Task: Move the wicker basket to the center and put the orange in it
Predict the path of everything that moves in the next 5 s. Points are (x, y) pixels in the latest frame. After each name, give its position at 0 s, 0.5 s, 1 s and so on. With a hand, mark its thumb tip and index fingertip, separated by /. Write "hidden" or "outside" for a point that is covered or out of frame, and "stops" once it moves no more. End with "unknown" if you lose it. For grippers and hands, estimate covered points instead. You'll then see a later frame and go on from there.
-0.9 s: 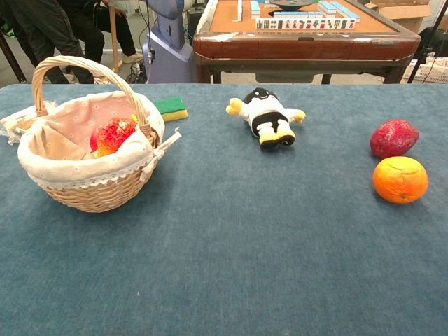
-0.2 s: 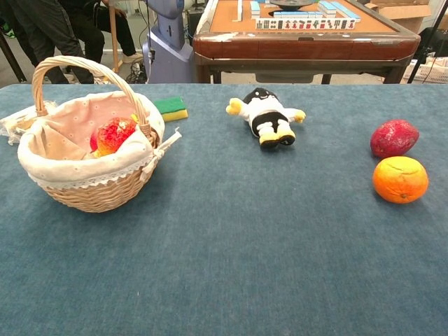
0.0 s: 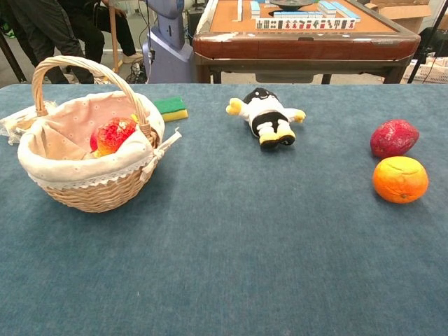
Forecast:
wicker basket with fruit: (93, 142) (93, 142) (93, 142) (94, 141) (94, 138) (121, 117) (169, 130) (204, 136) (207, 143) (204, 147) (204, 147)
left robot hand: outside (21, 92)/(37, 7) (73, 104)/(89, 36) (93, 101)/(97, 64) (109, 82)/(100, 55) (150, 50)/(136, 24) (194, 56)/(180, 31) (229, 65)/(217, 40) (232, 84)/(227, 34) (195, 99)/(196, 23) (127, 97)/(135, 18)

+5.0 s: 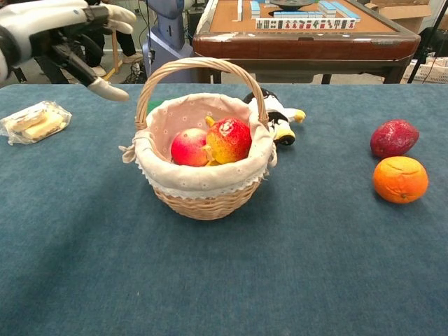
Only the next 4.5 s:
orange: (400, 180) (400, 180) (400, 180) (400, 180) (380, 164) (340, 144) (277, 130) (242, 135) (178, 156) (176, 153)
right robot hand: outside outside (447, 175)/(426, 119) (433, 190)/(384, 135) (403, 176)/(356, 134) (360, 153)/(320, 118) (301, 139)/(255, 98) (263, 150)/(217, 106) (272, 134)/(215, 68) (422, 81)/(367, 34)

